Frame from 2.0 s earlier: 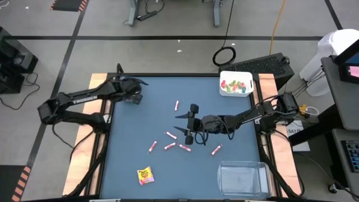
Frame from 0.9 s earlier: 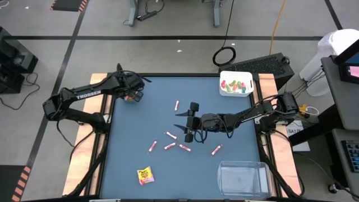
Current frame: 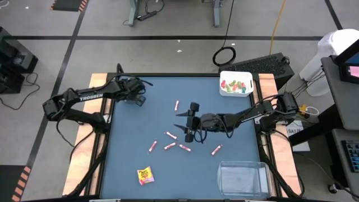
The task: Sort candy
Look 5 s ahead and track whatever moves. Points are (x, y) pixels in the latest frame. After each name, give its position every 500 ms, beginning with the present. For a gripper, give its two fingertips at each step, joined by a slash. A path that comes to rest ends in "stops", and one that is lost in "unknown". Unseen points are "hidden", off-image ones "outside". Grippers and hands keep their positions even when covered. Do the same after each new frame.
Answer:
yellow and pink candy packet: (145, 176) (145, 176) (145, 176) (145, 176) (145, 176) (145, 176) (145, 176) (146, 175) (149, 170) (153, 166) (156, 162)
robot's left gripper: (133, 93)/(133, 93) (129, 93)/(129, 93) (133, 93)/(133, 93) (133, 89)/(133, 89) (146, 108)/(146, 108) (150, 146)/(150, 147) (146, 174)/(143, 183) (141, 183)/(138, 188) (141, 174)/(140, 176) (146, 170)/(146, 170) (148, 168)/(148, 168)
robot's right gripper: (175, 124)/(176, 115) (175, 123)/(176, 115) (175, 122)/(176, 114) (175, 122)/(176, 114) (177, 131)/(177, 123) (179, 140)/(179, 132) (182, 151)/(181, 143) (182, 154)/(182, 145) (182, 152)/(182, 144) (180, 161)/(179, 153) (170, 167)/(169, 159)

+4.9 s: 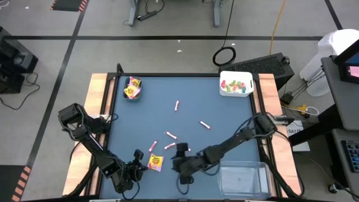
yellow and pink candy packet: (155, 162) (156, 160) (158, 159) (162, 157) (159, 145) (158, 144) (159, 143) (158, 135) (154, 115) (149, 96) (151, 95)
robot's left gripper: (147, 168)/(147, 168) (148, 166)/(148, 166) (150, 164)/(150, 164) (154, 161)/(153, 162) (156, 146)/(158, 157) (156, 138)/(160, 149) (161, 139)/(162, 143) (160, 137)/(161, 140) (153, 112)/(154, 116) (149, 92)/(151, 95) (154, 93)/(156, 95)
robot's right gripper: (172, 167)/(171, 159) (164, 163)/(163, 156) (164, 158)/(164, 158) (167, 155)/(167, 155) (165, 144)/(165, 144) (165, 142)/(165, 142) (165, 141)/(165, 141) (177, 134)/(177, 129) (187, 132)/(188, 125) (196, 122)/(198, 116) (193, 126)/(194, 119)

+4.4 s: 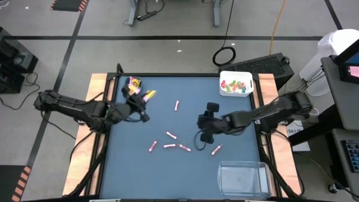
yellow and pink candy packet: (149, 96) (151, 95) (153, 94) (154, 94) (155, 96) (155, 95) (142, 81) (134, 90) hidden hidden hidden
robot's left gripper: (149, 94)/(151, 97) (154, 93)/(156, 95) (155, 93)/(157, 95) (156, 94)/(158, 96) (156, 93)/(158, 96) (156, 92)/(157, 95) (143, 78)/(145, 81) (135, 80)/(137, 83) (131, 83)/(132, 86) (128, 82)/(132, 89) (126, 79)/(130, 83)
robot's right gripper: (198, 123)/(199, 116) (194, 124)/(195, 118) (193, 127)/(194, 120) (192, 126)/(194, 120) (193, 127)/(194, 120) (193, 127)/(194, 120) (193, 126)/(194, 119) (192, 120)/(193, 113) stops

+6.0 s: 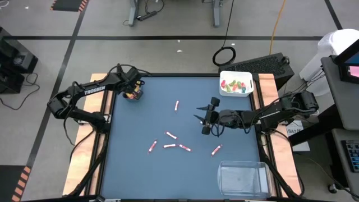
pink candy roll: hidden hidden (205, 125) (205, 125) (205, 125) (205, 125) (200, 127) (191, 133) (204, 136) (209, 138) (212, 140)
robot's left gripper: (131, 87)/(131, 87) (132, 83)/(136, 86) (154, 97)/(157, 101) (165, 115)/(166, 120) (175, 129)/(175, 134) (178, 129)/(178, 135) (178, 129)/(178, 134) (179, 126)/(179, 132) (179, 123)/(179, 129) (178, 125)/(179, 130) (178, 128)/(178, 134)
robot's right gripper: (194, 115)/(196, 109) (195, 112)/(198, 107) (200, 126)/(202, 120) (207, 129)/(209, 124) (207, 129)/(209, 124) (205, 128)/(206, 124) (203, 128)/(203, 127) (192, 134)/(193, 133) (205, 137)/(205, 135) (213, 140)/(213, 138) (213, 141)/(213, 139)

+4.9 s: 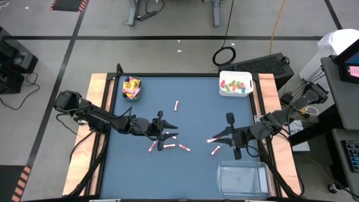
pink candy roll: (212, 140) (212, 140) (212, 140) (212, 140) (212, 140) (217, 148) (226, 159) (232, 171) (236, 173) stops
robot's left gripper: (178, 128)/(178, 134) (178, 128)/(178, 134) (178, 128)/(178, 134) (178, 128)/(178, 134) (178, 129)/(178, 135) (178, 129)/(178, 135) (178, 129)/(178, 135) (177, 130)/(177, 136) (176, 129)/(176, 135) (171, 132)/(172, 137) (167, 141)/(167, 146)
robot's right gripper: (213, 141)/(213, 139) (213, 140)/(213, 138) (213, 140)/(213, 138) (213, 141)/(213, 138) (213, 141)/(213, 138) (216, 150)/(216, 148) (229, 164)/(228, 162) (236, 173)/(235, 171) (237, 176)/(237, 173) (237, 180)/(238, 174) (228, 174)/(228, 169)

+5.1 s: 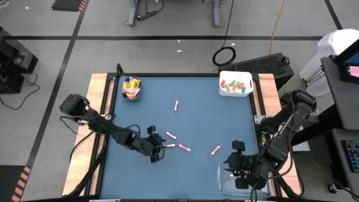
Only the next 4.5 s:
pink candy roll: (169, 146) (169, 146) (170, 146) (170, 145) (174, 145) (175, 144) (177, 142) (178, 144) stops
robot's left gripper: (166, 141)/(167, 146) (167, 143)/(168, 148) (168, 144)/(169, 148) (169, 145)/(169, 147) (174, 143)/(175, 145) (174, 143)/(174, 146) (177, 143)/(177, 145) stops
robot's right gripper: (225, 170)/(224, 165) (215, 159)/(215, 154) (209, 158)/(209, 153) (206, 159)/(207, 154) (192, 151)/(193, 146) (181, 150)/(183, 141) (192, 148)/(194, 139) (197, 156)/(198, 146) stops

